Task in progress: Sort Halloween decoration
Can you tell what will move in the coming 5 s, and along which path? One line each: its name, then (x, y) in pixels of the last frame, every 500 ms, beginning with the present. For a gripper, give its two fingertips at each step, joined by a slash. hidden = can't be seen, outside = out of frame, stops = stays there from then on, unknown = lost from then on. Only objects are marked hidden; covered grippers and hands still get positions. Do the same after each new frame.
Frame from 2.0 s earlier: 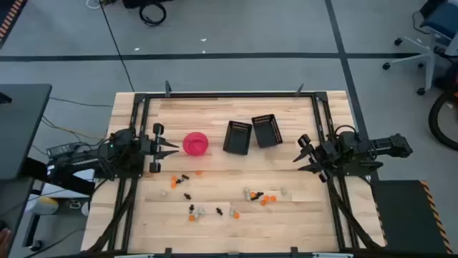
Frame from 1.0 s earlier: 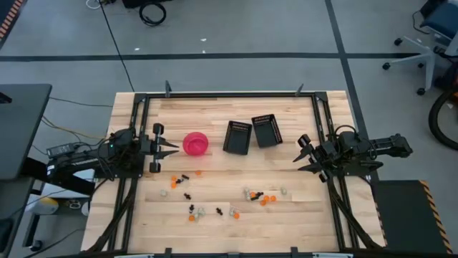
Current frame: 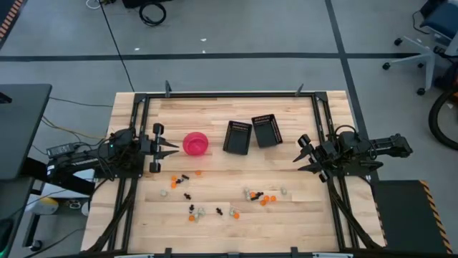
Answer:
robot's left gripper: (179, 148)/(179, 151) (177, 146)/(177, 149) (177, 146)/(177, 149) (171, 143)/(170, 146) (183, 143)/(182, 145) (192, 134)/(192, 139) (196, 131)/(197, 138) stops
robot's right gripper: (297, 169)/(292, 161) (294, 159)/(292, 151) (306, 150)/(303, 141) (308, 138)/(305, 131) (275, 148)/(276, 143) (274, 169)/(275, 163) (282, 189)/(284, 179) (285, 195)/(289, 186) (282, 195)/(287, 187) (283, 191)/(285, 187) (275, 166)/(277, 163)

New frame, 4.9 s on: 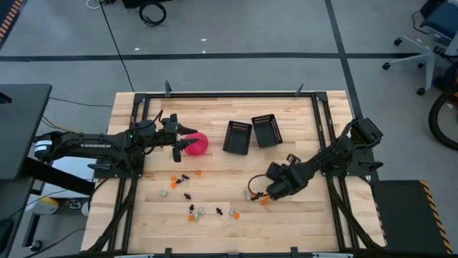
small gray skull: (246, 191) (246, 191) (246, 191) (246, 191) hidden hidden hidden hidden hidden hidden (258, 127)
robot's right gripper: (277, 173)/(279, 170) (267, 147)/(269, 144) (262, 139)/(265, 134) (257, 152)/(260, 145) (246, 192)/(248, 183) (244, 195)/(249, 185) (247, 193)/(250, 186) (245, 186)/(246, 183) (253, 156)/(254, 152) (264, 140)/(266, 137) (262, 144)/(267, 137)

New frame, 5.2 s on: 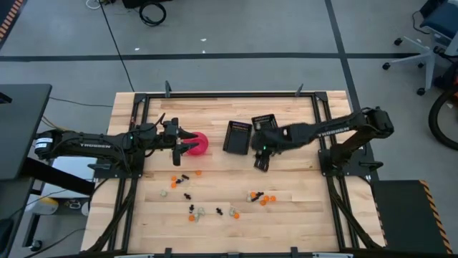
small gray skull: (248, 199) hidden hidden hidden hidden hidden hidden hidden hidden hidden (258, 133)
robot's right gripper: (253, 158)/(256, 150) (248, 205)/(247, 195) (249, 204)/(248, 194) (249, 199)/(248, 193) (258, 163)/(259, 158) (265, 138)/(267, 133) (264, 137)/(266, 131) (262, 138)/(265, 131) (254, 146)/(257, 138) (250, 156)/(253, 148) (247, 175)/(249, 166)

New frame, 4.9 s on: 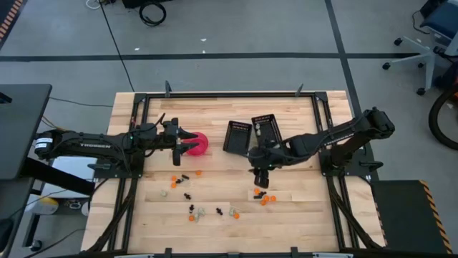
robot's left gripper: (198, 137)/(199, 144) (199, 136)/(199, 143) (199, 152)/(198, 160) (205, 167)/(204, 175) (211, 174)/(210, 182) (203, 177)/(202, 185) (201, 171)/(200, 178) (200, 168)/(199, 175) (199, 170)/(198, 177) stops
robot's right gripper: (248, 171)/(250, 163) (241, 195)/(242, 186) (242, 211)/(242, 201) (254, 200)/(255, 191) (259, 197)/(259, 187) (257, 190)/(258, 181) (253, 183)/(254, 174) (249, 185)/(250, 176) stops

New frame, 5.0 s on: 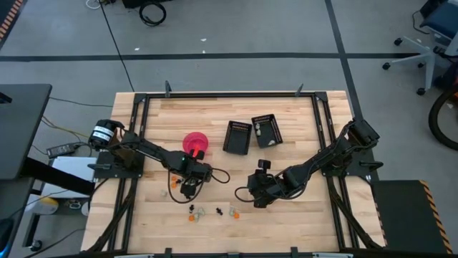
robot's left gripper: (199, 172)/(198, 176) (199, 172)/(198, 176) (200, 171)/(199, 174) (204, 163)/(203, 167) (200, 142)/(200, 145) (198, 142)/(199, 146) (195, 144)/(196, 151) (176, 168)/(177, 175) (173, 173)/(173, 181) (171, 185)/(171, 193) (169, 184)/(171, 191)

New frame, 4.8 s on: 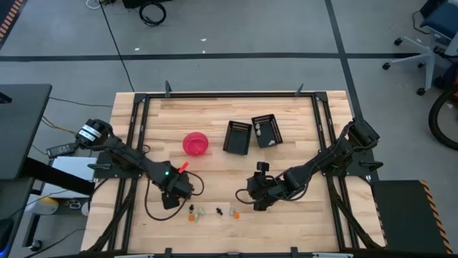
robot's left gripper: (168, 185)/(170, 192) (169, 184)/(172, 191) (172, 182)/(175, 189) (172, 183)/(173, 187) (172, 183)/(174, 187) (185, 181)/(186, 185) (198, 162)/(200, 165) (204, 154)/(206, 158) (203, 145)/(205, 149) (199, 143)/(202, 147) (201, 139)/(203, 146)

